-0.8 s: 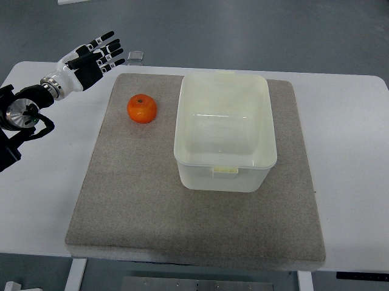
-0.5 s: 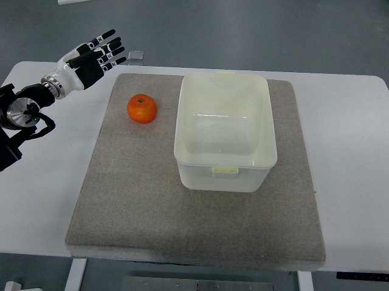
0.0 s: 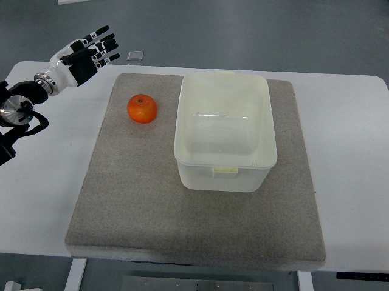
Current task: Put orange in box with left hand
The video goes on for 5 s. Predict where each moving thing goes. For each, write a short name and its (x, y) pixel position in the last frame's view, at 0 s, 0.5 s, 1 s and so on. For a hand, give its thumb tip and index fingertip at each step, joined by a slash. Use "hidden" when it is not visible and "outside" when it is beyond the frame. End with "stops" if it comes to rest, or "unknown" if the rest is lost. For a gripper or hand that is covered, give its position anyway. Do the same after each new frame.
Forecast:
orange: (142, 109) (142, 109) (142, 109) (142, 109) (142, 109) (141, 106) (142, 86) (177, 54) (232, 104) (234, 116) (237, 124)
left robot hand: (115, 41)/(108, 27) (122, 71)/(120, 38) (124, 103)/(137, 63) (142, 118)/(163, 80) (140, 122)/(160, 92) (137, 123)/(157, 98) (138, 103)/(159, 78) (169, 75)/(199, 46) (221, 122)/(253, 100) (223, 131)/(255, 105) (216, 119)/(253, 78)

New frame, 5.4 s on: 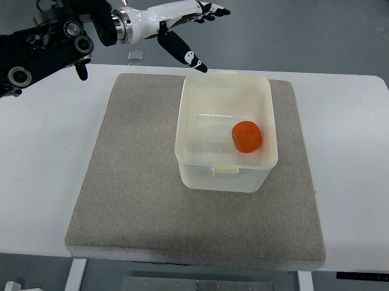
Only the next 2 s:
left robot hand: (206, 71)/(230, 13) (164, 69)/(172, 16) (127, 46)/(121, 15) (110, 40)/(104, 20) (110, 45)/(104, 25)

